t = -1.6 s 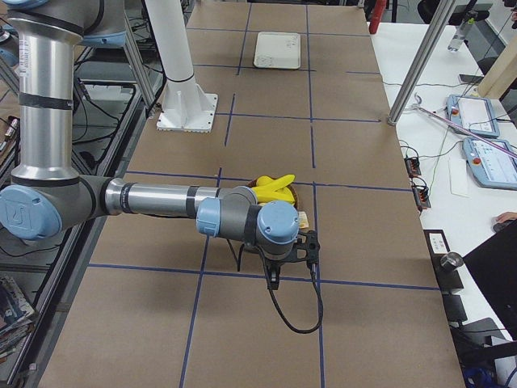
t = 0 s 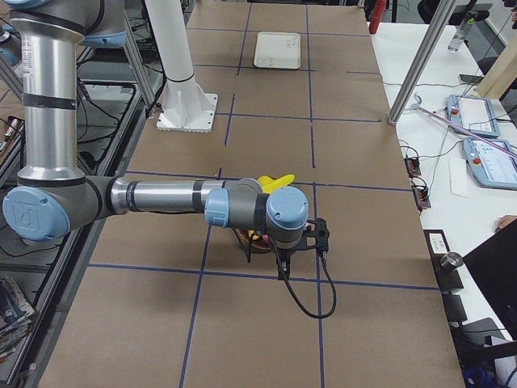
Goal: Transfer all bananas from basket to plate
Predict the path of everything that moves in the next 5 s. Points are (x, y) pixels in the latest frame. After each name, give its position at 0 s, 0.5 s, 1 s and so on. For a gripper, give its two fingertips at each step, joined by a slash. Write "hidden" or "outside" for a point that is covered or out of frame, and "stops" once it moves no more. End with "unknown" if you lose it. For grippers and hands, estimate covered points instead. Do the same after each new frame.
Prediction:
yellow banana: hidden hidden hidden (267, 217) (267, 217) (267, 217) (267, 218) (272, 216) (284, 212) (295, 185) (306, 138)
robot's right gripper: (282, 241)/(283, 271) (280, 216)/(285, 243) (263, 197)/(270, 222) (257, 202)/(263, 225) (256, 208)/(261, 231) (256, 212)/(260, 232) (255, 214)/(259, 231) (257, 215)/(259, 225) (269, 210)/(271, 221) (292, 192)/(294, 203) (314, 129)/(315, 139)

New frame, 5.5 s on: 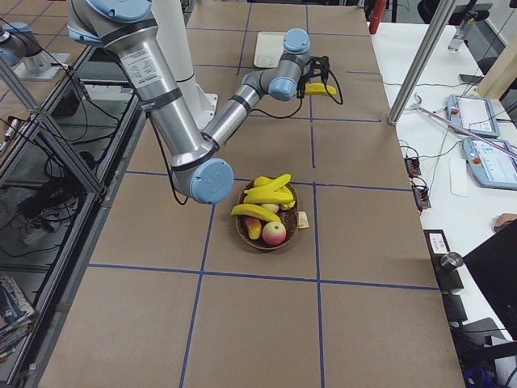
yellow banana: (317, 90) (307, 78) (297, 66) (289, 55) (289, 53) (288, 51) (287, 50) (287, 52) (286, 52) (285, 42) (284, 36)
robot's left gripper: outside (303, 12)/(307, 11) (297, 32)/(304, 28) (290, 46)/(297, 43) (287, 51)/(295, 47) (287, 54)/(295, 50) (289, 56)/(292, 54) (289, 56)/(292, 55) (292, 56)/(295, 56) (289, 43)/(291, 45) (286, 39)/(287, 42)
robot's right gripper: (302, 89)/(302, 97) (284, 72)/(284, 79) (276, 62)/(275, 69) (275, 55)/(275, 63) (274, 52)/(274, 60) (272, 50)/(272, 58) (271, 50)/(271, 58) (268, 38)/(268, 58) (265, 41)/(266, 62) (266, 46)/(267, 67) (267, 47)/(267, 68)

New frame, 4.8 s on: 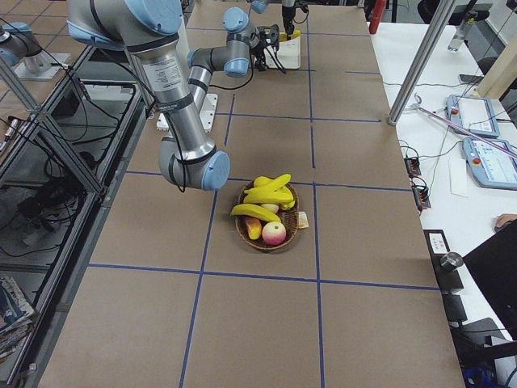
robot's left gripper: (287, 39)/(289, 41) (284, 39)/(285, 42) (283, 37)/(285, 41) (285, 31)/(289, 39) (290, 26)/(293, 33) stops
robot's right gripper: (267, 47)/(267, 68) (267, 48)/(267, 68) (267, 48)/(267, 68) (270, 52)/(270, 73) (276, 74)/(275, 95) (272, 108)/(273, 128) (259, 150)/(264, 170) (257, 173)/(260, 194) (256, 184)/(259, 205) (257, 185)/(260, 204) (258, 189)/(260, 204)

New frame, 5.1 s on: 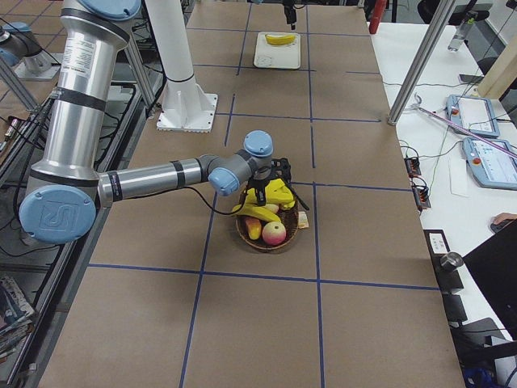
yellow banana: (269, 197) (269, 196) (269, 195) (269, 194) (270, 186) (271, 178) (272, 168) (281, 141) (290, 114) (296, 88) (289, 70)
robot's left gripper: (289, 26)/(293, 31) (289, 26)/(293, 31) (289, 26)/(293, 31) (289, 26)/(293, 32) (289, 26)/(293, 32) (289, 26)/(293, 32) (289, 26)/(293, 32) (289, 27)/(293, 32) (292, 30)/(296, 35) (296, 36)/(299, 40) (295, 44)/(300, 41)
robot's right gripper: (258, 189)/(261, 204) (259, 191)/(262, 206) (259, 193)/(262, 206) (260, 192)/(262, 201) (261, 190)/(262, 200) (262, 180)/(263, 190) (262, 165)/(262, 175) (280, 144)/(280, 154) (288, 109)/(290, 117) (287, 86)/(289, 94) (278, 68)/(279, 76)

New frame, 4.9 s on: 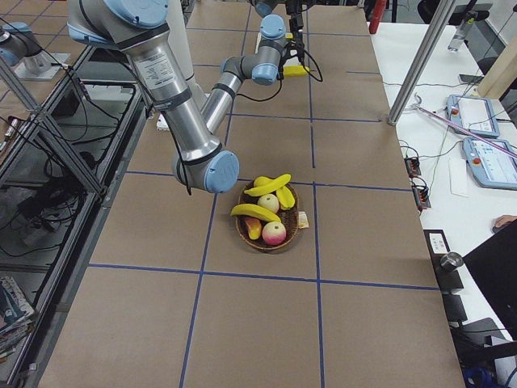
yellow banana: (289, 71) (283, 64) (279, 59) (278, 57) (277, 55) (278, 55) (280, 55) (285, 53) (282, 50) (280, 46) (278, 45)
robot's left gripper: (296, 43)/(300, 41) (290, 49)/(295, 43) (283, 56)/(286, 49) (278, 61)/(281, 55) (278, 63)/(279, 60) (278, 63)/(279, 61) (285, 65)/(287, 64) (291, 54)/(294, 56) (281, 46)/(283, 48) stops
robot's right gripper: (279, 70)/(280, 78) (272, 60)/(273, 68) (267, 58)/(268, 66) (264, 55)/(266, 63) (264, 54)/(265, 62) (261, 46)/(263, 64) (261, 42)/(265, 62) (266, 44)/(269, 65) (269, 50)/(272, 71) stops

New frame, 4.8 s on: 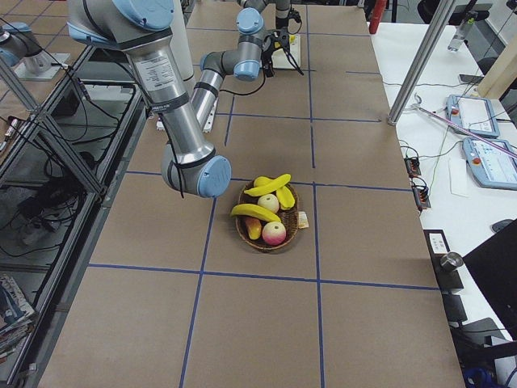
robot's left gripper: (280, 46)/(282, 49) (283, 38)/(286, 46) (289, 29)/(293, 36) (293, 25)/(298, 32) stops
robot's right gripper: (270, 53)/(273, 74) (271, 60)/(273, 80) (264, 85)/(264, 105) (254, 123)/(257, 142) (256, 152)/(259, 174) (262, 170)/(262, 192) (263, 174)/(263, 196) (260, 178)/(261, 197) (260, 180)/(260, 199) (259, 184)/(259, 196) (259, 184)/(259, 193)

